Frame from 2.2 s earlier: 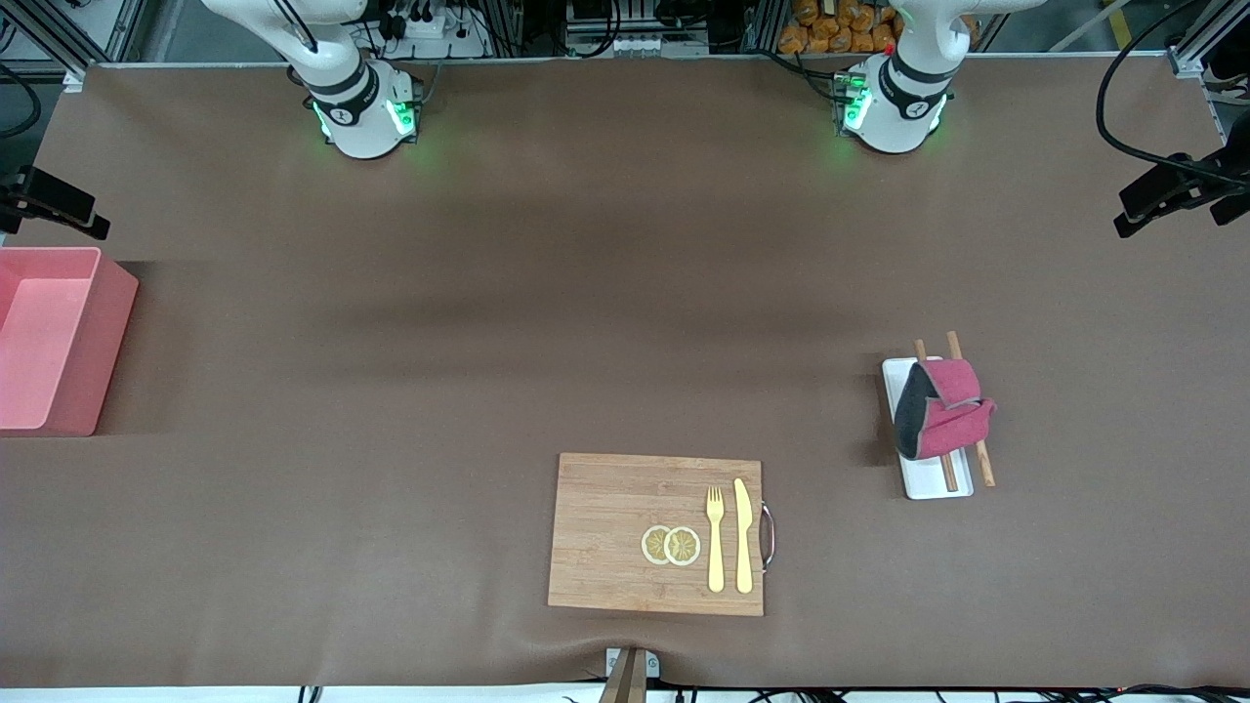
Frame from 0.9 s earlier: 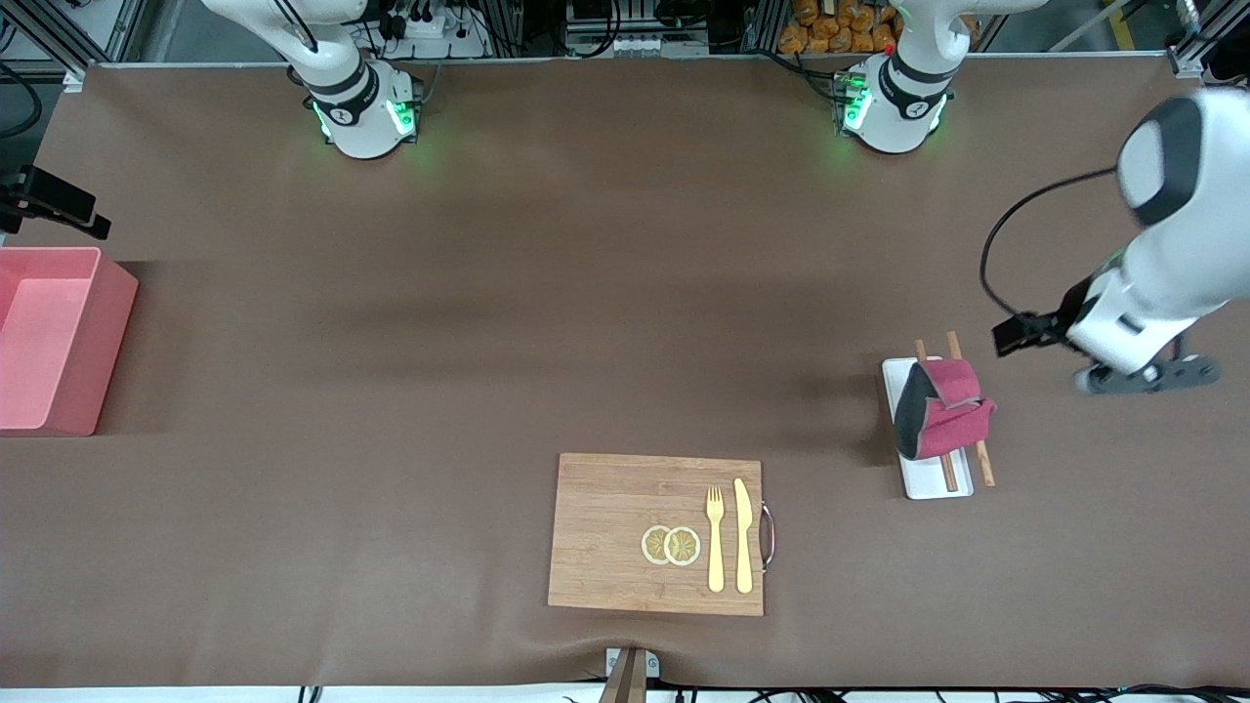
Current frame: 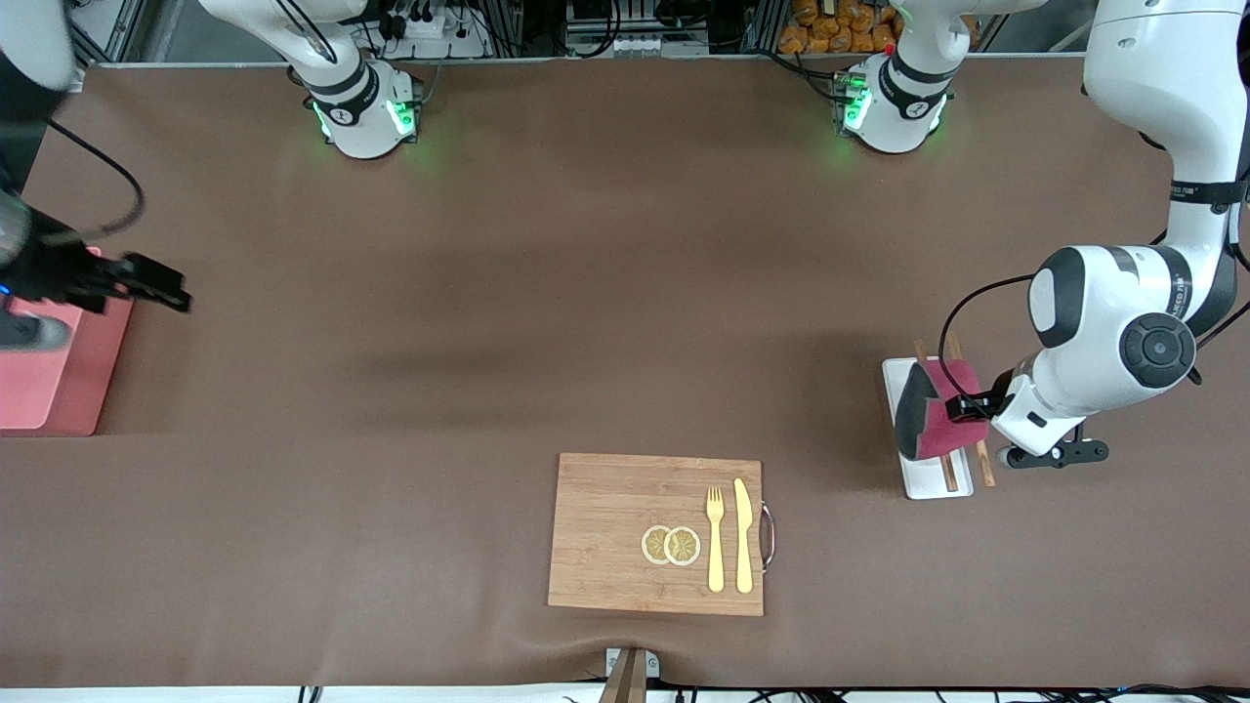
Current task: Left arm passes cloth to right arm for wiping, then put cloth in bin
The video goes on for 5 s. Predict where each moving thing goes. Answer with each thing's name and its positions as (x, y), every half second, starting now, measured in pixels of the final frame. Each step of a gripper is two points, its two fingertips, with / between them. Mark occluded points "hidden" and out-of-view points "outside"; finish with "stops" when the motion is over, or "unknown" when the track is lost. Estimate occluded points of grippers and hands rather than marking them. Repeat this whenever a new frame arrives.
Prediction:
pink and grey cloth: (943, 408) (945, 409) (946, 409) (946, 410) (875, 392) (785, 377) (646, 373) (555, 357) (515, 334) (504, 322) (502, 317)
robot's left gripper: (955, 416)/(997, 412) (964, 416)/(981, 415) (966, 417)/(979, 415) (973, 417)/(978, 416) (941, 403)/(945, 403) (790, 371)/(794, 371) (642, 372)/(646, 370) (562, 358)/(566, 356) (523, 326)/(526, 323) (506, 314)/(509, 311) (502, 311)/(505, 308)
robot's right gripper: (108, 307)/(185, 306) (169, 342)/(241, 338) (255, 353)/(319, 344) (293, 338)/(349, 333) (314, 327)/(369, 332) (339, 314)/(390, 329) (406, 298)/(448, 333) (451, 313)/(477, 363) (463, 314)/(485, 364) (469, 300)/(494, 350) (460, 284)/(490, 330)

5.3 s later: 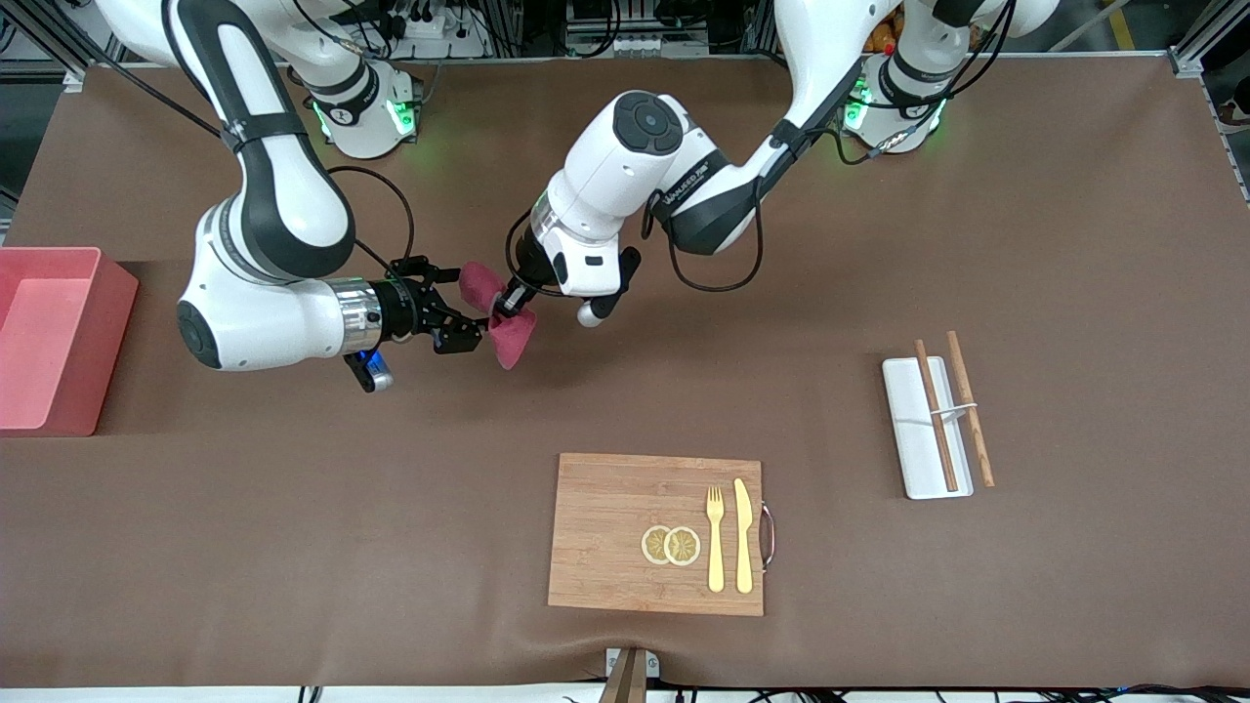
pink and grey cloth: (500, 314) (502, 312) (504, 312) (490, 324) (434, 348) (319, 376) (185, 394) (188, 408) (208, 420) (222, 418) (234, 414)
robot's left gripper: (502, 311)/(504, 308) (501, 310)/(504, 307) (501, 310)/(504, 307) (495, 318)/(506, 302) (504, 324)/(535, 280) (589, 305)/(628, 258) (762, 281)/(822, 242) (943, 261)/(1013, 232) (996, 236)/(1072, 215) (1059, 232)/(1138, 217) (1065, 234)/(1147, 220)
robot's right gripper: (461, 275)/(493, 320) (475, 276)/(497, 300) (488, 286)/(488, 287) (454, 303)/(455, 303) (399, 326)/(400, 327) (287, 374)/(288, 374) (135, 385)/(136, 385) (98, 397)/(99, 397) (177, 425)/(178, 425) (366, 425)/(366, 425) (380, 412)/(381, 412)

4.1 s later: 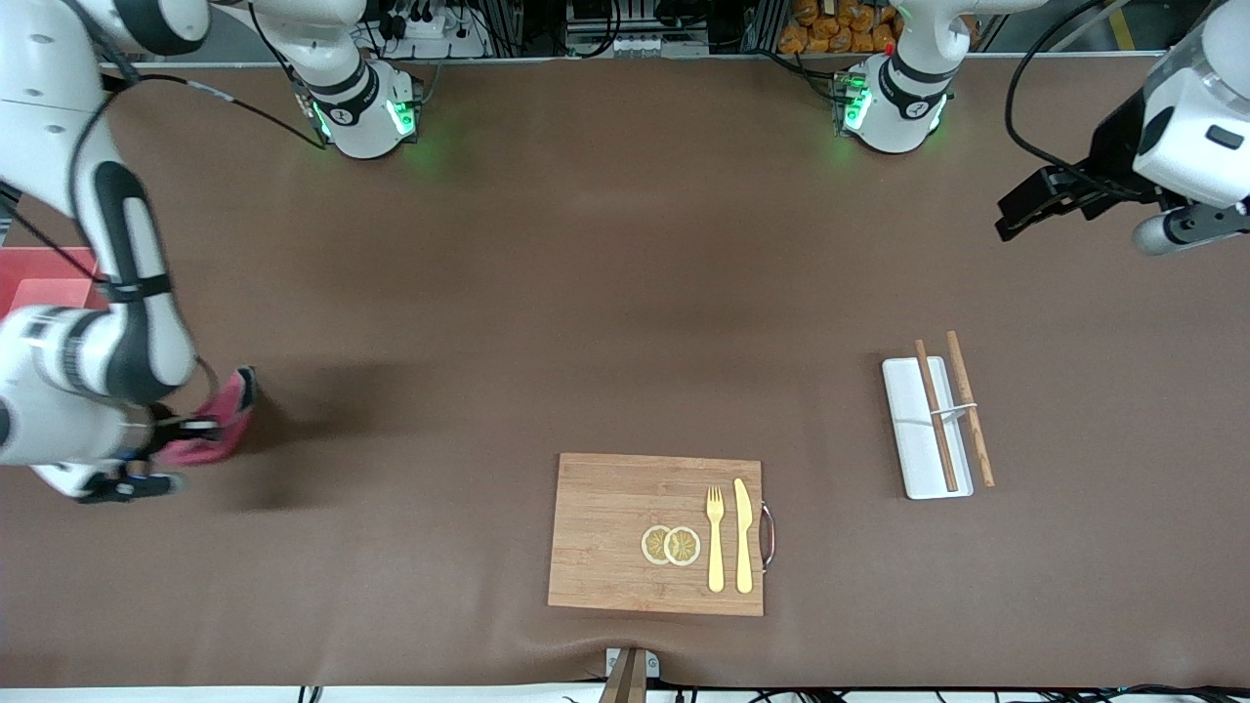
pink and grey cloth: (211, 422) (223, 418) (236, 414) (244, 409) (56, 361) (16, 293) hidden (39, 348) stops
robot's left gripper: (1004, 233)/(1080, 213) (1063, 233)/(1143, 217) (1066, 234)/(1148, 221) (1061, 238)/(1144, 225) (1061, 244)/(1144, 231) (1060, 250)/(1142, 238) (1057, 253)/(1139, 241) (1055, 253)/(1138, 242) (1052, 256)/(1135, 245) (1049, 262)/(1131, 251) (1040, 261)/(1122, 251)
robot's right gripper: (205, 430)/(206, 430) (385, 421)/(386, 421) (364, 412)/(365, 412) (184, 407)/(185, 407) outside outside outside outside (97, 319)/(169, 305) (107, 232)/(183, 234) (41, 181)/(115, 194)

